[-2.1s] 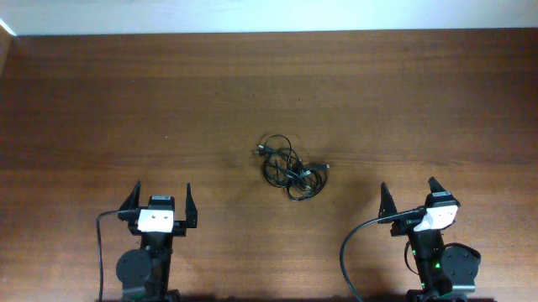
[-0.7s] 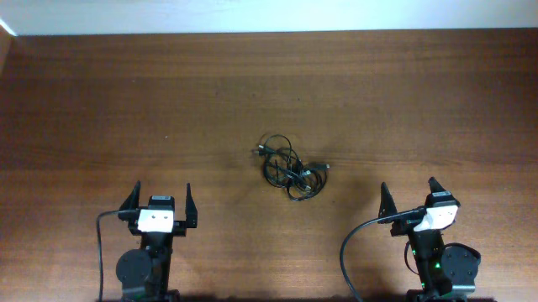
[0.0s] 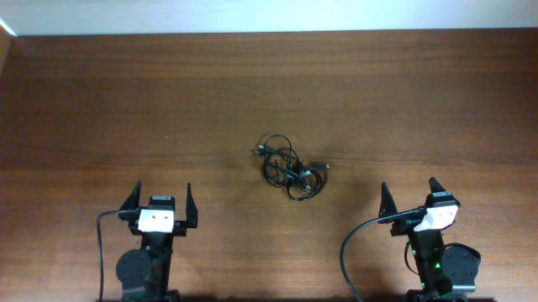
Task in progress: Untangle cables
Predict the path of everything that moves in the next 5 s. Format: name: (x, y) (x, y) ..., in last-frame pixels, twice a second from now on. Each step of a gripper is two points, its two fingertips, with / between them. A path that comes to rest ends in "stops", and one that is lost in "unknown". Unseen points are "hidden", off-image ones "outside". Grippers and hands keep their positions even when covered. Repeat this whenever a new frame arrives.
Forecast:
tangled black cables: (292, 169) (292, 169) (292, 169) (292, 169) (291, 169) (291, 169) (273, 134) (251, 116) (208, 134) (177, 146) (179, 146)
robot's left gripper: (141, 183)/(187, 185) (141, 174)/(190, 180) (145, 133)/(193, 146) (193, 124)/(220, 126) (255, 170)/(282, 156) (279, 169)/(279, 169) (246, 89)/(246, 89) (243, 91)/(243, 91) (192, 98)/(200, 95) (164, 111)/(182, 105) (161, 130)/(190, 133)
robot's right gripper: (385, 184)/(429, 179) (377, 190)/(421, 178) (390, 164)/(437, 151) (371, 138)/(409, 131) (362, 142)/(397, 138) (363, 142)/(397, 139) (329, 105)/(353, 104) (266, 111)/(271, 113) (310, 125)/(310, 125) (304, 114)/(326, 115) (315, 122)/(338, 123)

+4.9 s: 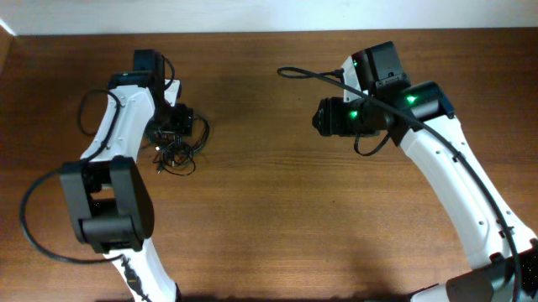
tangled black cables: (177, 146) (188, 147) (253, 113) (275, 103) (267, 89) (263, 84) (269, 83) (271, 82) (283, 90) (302, 94) (313, 103)
robot's left gripper: (157, 130)/(188, 131) (192, 140)/(192, 140) (258, 98)/(258, 98) (281, 74)/(281, 74) (259, 60)/(260, 60) (259, 66)/(259, 66) (264, 68)/(264, 68) (265, 62)/(265, 62) (288, 75)/(288, 75) (297, 82)/(308, 84) (278, 75)/(308, 79)
robot's right gripper: (315, 122)/(338, 123) (313, 122)/(337, 123) (286, 106)/(305, 107) (298, 106)/(298, 106) (303, 86)/(304, 87) (304, 101)/(320, 107) (322, 98)/(322, 98) (305, 80)/(317, 79) (292, 65)/(310, 64) (321, 46)/(321, 46) (321, 68)/(321, 68)

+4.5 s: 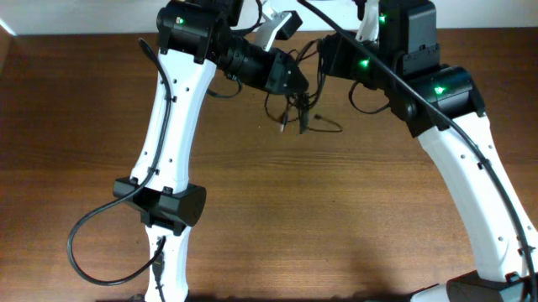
tangled black cables: (302, 94) (313, 103) (324, 111) (314, 115) (312, 139) (309, 164) (305, 172) (295, 179) (279, 115) (262, 107) (261, 106)
robot's left gripper: (297, 82)/(308, 84) (278, 75)/(308, 79) (302, 76)/(319, 73) (312, 101)/(312, 101) (258, 85)/(258, 85) (292, 106)/(299, 109) (303, 172)/(312, 178) (299, 182)/(299, 182) (281, 106)/(281, 106) (266, 94)/(266, 94) (272, 92)/(272, 92)
robot's right gripper: (321, 46)/(321, 46) (321, 68)/(321, 68) (322, 72)/(322, 72) (351, 48)/(351, 48) (350, 92)/(359, 95) (396, 94)/(435, 112) (395, 94)/(435, 110) (394, 92)/(434, 108) (309, 82)/(332, 82) (268, 89)/(292, 90) (274, 95)/(295, 98)

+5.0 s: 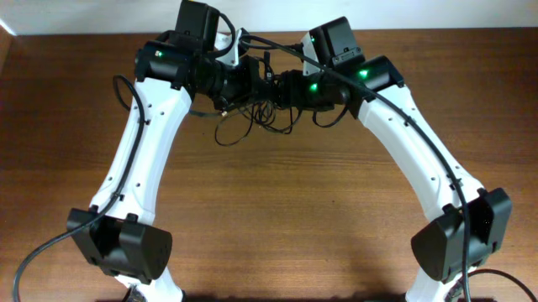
tangled black cables: (261, 106) (332, 128) (402, 149) (280, 162) (280, 161) (278, 150) (275, 125) (282, 123) (281, 119) (277, 115) (272, 112)
robot's left gripper: (272, 92)/(272, 92) (256, 103)/(256, 103) (203, 109)/(220, 106) (188, 110)/(202, 106) (269, 153)/(278, 156) (286, 156)/(289, 158) (273, 112)/(273, 112) (272, 111)/(272, 111) (254, 102)/(254, 102) (177, 131)/(177, 131) (247, 97)/(247, 97)
robot's right gripper: (274, 95)/(295, 98) (285, 106)/(285, 106) (334, 101)/(334, 101) (318, 90)/(359, 92) (351, 86)/(392, 95) (351, 89)/(393, 98) (306, 95)/(333, 96) (276, 111)/(291, 113) (292, 104)/(292, 104) (385, 75)/(385, 75) (301, 87)/(327, 89)

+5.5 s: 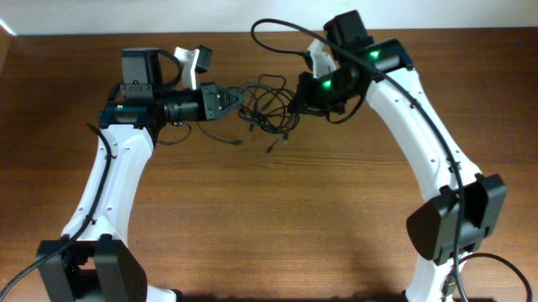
tangled black cables: (267, 108) (299, 114) (292, 161) (292, 161) (297, 161) (298, 156) (289, 130) (280, 120) (269, 115) (255, 114) (249, 112)
robot's left gripper: (242, 97)/(242, 97) (210, 119)/(229, 115) (221, 126)/(238, 125) (273, 167)/(277, 167) (276, 163)/(280, 162) (283, 163)/(283, 163) (272, 127)/(276, 125) (272, 102)/(273, 101) (230, 106)/(231, 106) (235, 89)/(235, 89) (230, 77)/(231, 77)
robot's right gripper: (292, 109)/(292, 109) (316, 99)/(317, 99) (298, 109)/(340, 108) (342, 95)/(384, 103) (342, 96)/(384, 104) (342, 97)/(384, 105) (281, 107)/(316, 107) (291, 121)/(296, 121) (292, 111)/(292, 111) (271, 93)/(292, 94) (239, 98)/(255, 99)

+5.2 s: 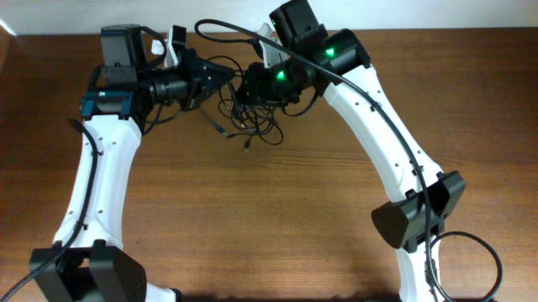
tangled black cables: (248, 111) (269, 91) (286, 98) (303, 106) (303, 117) (299, 151) (300, 156) (301, 153) (299, 150) (281, 142) (264, 135)
robot's left gripper: (232, 73)/(232, 72) (220, 80)/(222, 76) (232, 98)/(242, 99) (290, 89)/(307, 107) (253, 66)/(276, 57) (250, 108)/(273, 103) (273, 143)/(289, 145) (306, 149)/(315, 152) (291, 117)/(291, 117) (254, 120)/(254, 120) (260, 119)/(260, 119)
robot's right gripper: (236, 99)/(248, 100) (287, 73)/(287, 73) (301, 81)/(301, 81) (306, 81)/(306, 81) (308, 82)/(308, 82) (302, 117)/(323, 120) (361, 111)/(391, 121) (357, 112)/(388, 121) (324, 112)/(348, 114) (275, 115)/(295, 109) (251, 108)/(272, 104)

